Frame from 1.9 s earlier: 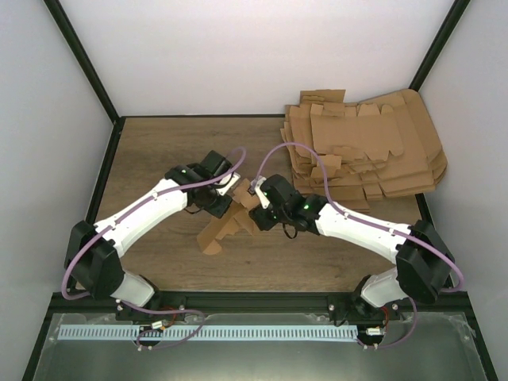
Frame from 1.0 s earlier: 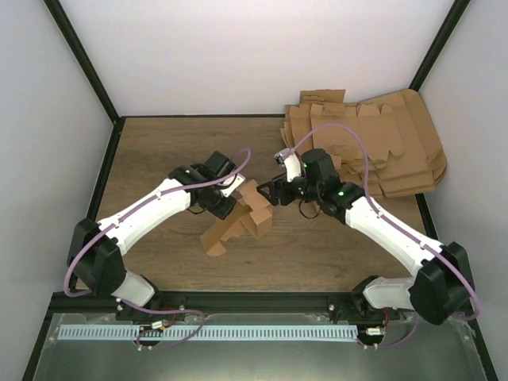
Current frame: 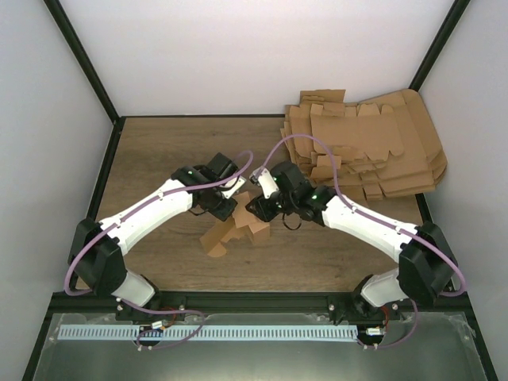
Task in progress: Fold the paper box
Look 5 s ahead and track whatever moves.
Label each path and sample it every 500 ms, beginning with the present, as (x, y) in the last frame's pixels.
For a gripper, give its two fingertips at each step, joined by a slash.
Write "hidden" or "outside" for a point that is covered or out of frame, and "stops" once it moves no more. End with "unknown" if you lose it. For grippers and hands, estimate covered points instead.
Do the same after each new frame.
small brown cardboard box: (240, 221) (238, 219) (238, 218) (237, 216) (238, 212) (239, 210) (240, 209) (240, 210) (238, 210) (237, 205) (239, 201)
robot's left gripper: (227, 210)/(227, 210) (225, 206)/(225, 206) (225, 205)/(226, 206) (226, 205)/(229, 207) (227, 201)/(229, 204) (230, 195)/(232, 198) (234, 196)/(235, 199) (237, 196)/(237, 197) (239, 192)/(240, 192) (244, 171)/(250, 180) (198, 139)/(230, 153)
robot's right gripper: (246, 209)/(252, 204) (248, 207)/(255, 202) (251, 204)/(259, 199) (255, 203)/(263, 197) (256, 203)/(266, 195) (262, 211)/(272, 203) (263, 211)/(275, 201) (260, 203)/(272, 192) (261, 199)/(270, 190) (265, 195)/(266, 194) (265, 208)/(266, 207)

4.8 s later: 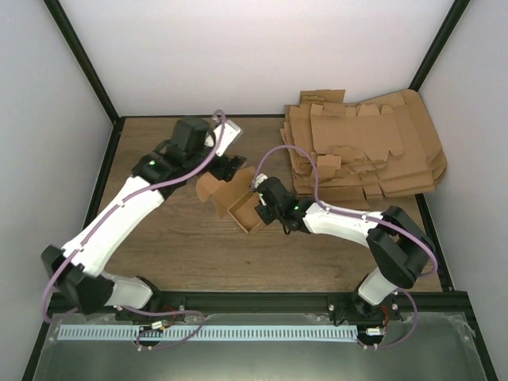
small brown cardboard box: (237, 198) (244, 208) (247, 210) stops
robot's left gripper: (225, 143)/(245, 160) (201, 171)/(228, 177) (223, 186)/(241, 195) (231, 190)/(231, 190) (234, 192)/(235, 192) (234, 192)/(235, 193) (235, 193)/(236, 193) (220, 178)/(239, 188) (202, 184)/(228, 190) (199, 204)/(225, 204) (210, 213)/(229, 211)
robot's right gripper: (264, 201)/(265, 200) (265, 215)/(266, 214) (265, 218)/(265, 218) (264, 222)/(267, 220) (262, 226)/(268, 221) (267, 222)/(268, 221) (268, 221)/(269, 220) (260, 220)/(269, 215) (253, 215)/(268, 207) (264, 193)/(289, 184) (260, 176)/(279, 167)

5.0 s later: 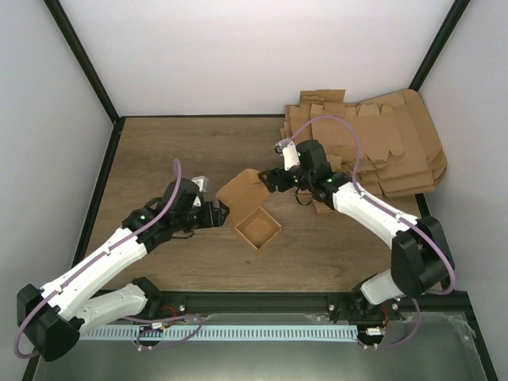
small brown cardboard box: (249, 209) (249, 209) (251, 204) (250, 200) (246, 196) (242, 191) (242, 191) (242, 191) (241, 188) (247, 190) (247, 192)
robot's left gripper: (211, 213)/(229, 211) (222, 212)/(229, 211) (228, 196)/(229, 196) (224, 180)/(230, 182) (216, 192)/(228, 192) (208, 196)/(226, 196) (210, 180)/(228, 182) (215, 177)/(228, 179) (226, 180)/(227, 180) (229, 188)/(229, 188) (231, 189)/(231, 188)
robot's right gripper: (259, 176)/(279, 167) (260, 183)/(273, 174) (263, 192)/(274, 185) (267, 184)/(274, 180) (263, 187)/(266, 185) (263, 186)/(264, 185) (263, 185)/(264, 185) (263, 186)/(263, 185) (260, 181)/(260, 181) (260, 180)/(260, 180) (262, 186)/(263, 186)

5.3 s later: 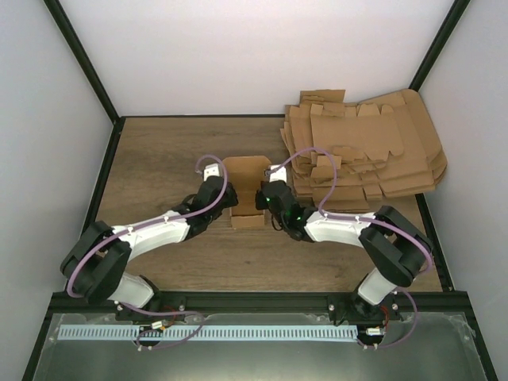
small brown cardboard box: (247, 193) (248, 192) (250, 195) (252, 198) (253, 199) (252, 201) (252, 203) (249, 203) (249, 203) (251, 206) (250, 210)
robot's left gripper: (232, 186)/(232, 186) (232, 188)/(232, 188) (234, 189)/(234, 189) (236, 191)/(236, 191) (236, 188)/(237, 188) (237, 191)/(237, 191) (238, 198)/(239, 198) (234, 199)/(235, 199) (236, 200)/(236, 200) (237, 201)/(238, 200) (239, 202)/(240, 202)
robot's right gripper: (262, 184)/(262, 183) (261, 185)/(262, 185) (265, 191)/(266, 190) (268, 193)/(269, 193) (270, 195)/(271, 195) (269, 198)/(270, 198) (268, 198)/(269, 198) (259, 202)/(270, 200) (256, 207)/(278, 199) (249, 172)/(267, 162) (245, 196)/(257, 186)

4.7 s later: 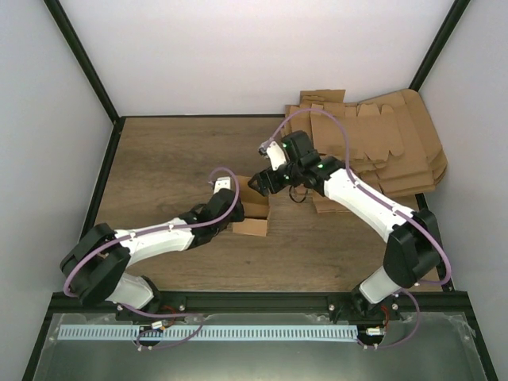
small brown cardboard box: (251, 206) (249, 213) (248, 221) (249, 226) (251, 226) stops
robot's left gripper: (238, 201)/(238, 201) (238, 204)/(240, 204) (223, 209)/(240, 209) (207, 201)/(228, 199) (217, 205)/(238, 205) (226, 211)/(246, 213) (232, 218)/(248, 219) (236, 222)/(251, 222) (238, 226)/(250, 226) (236, 228)/(248, 228) (235, 230)/(247, 231)
robot's right gripper: (248, 185)/(265, 175) (249, 204)/(257, 197) (249, 214)/(255, 208) (247, 229)/(253, 223) (242, 233)/(256, 220) (241, 227)/(264, 211) (271, 207)/(289, 216) (266, 211)/(279, 225) (257, 218)/(269, 232) (258, 208)/(275, 221) (266, 176)/(290, 183)

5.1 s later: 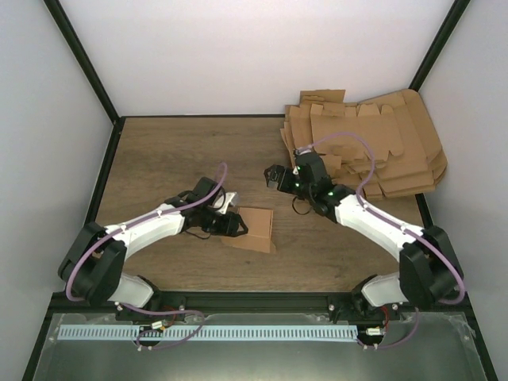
robot's left gripper: (235, 230)/(247, 231) (233, 230)/(247, 232) (229, 228)/(246, 230) (220, 223)/(239, 226) (219, 224)/(239, 227) (226, 225)/(241, 228) (232, 230)/(243, 231) (224, 218)/(244, 220) (218, 157)/(237, 155) (213, 164)/(232, 155) (202, 188)/(227, 181)
robot's right gripper: (266, 171)/(290, 178) (262, 154)/(287, 161) (257, 154)/(283, 160) (257, 151)/(283, 157) (261, 152)/(287, 158) (264, 164)/(291, 168) (268, 213)/(289, 213) (266, 217)/(288, 217) (274, 199)/(297, 200) (276, 185)/(301, 187) (264, 149)/(291, 156)

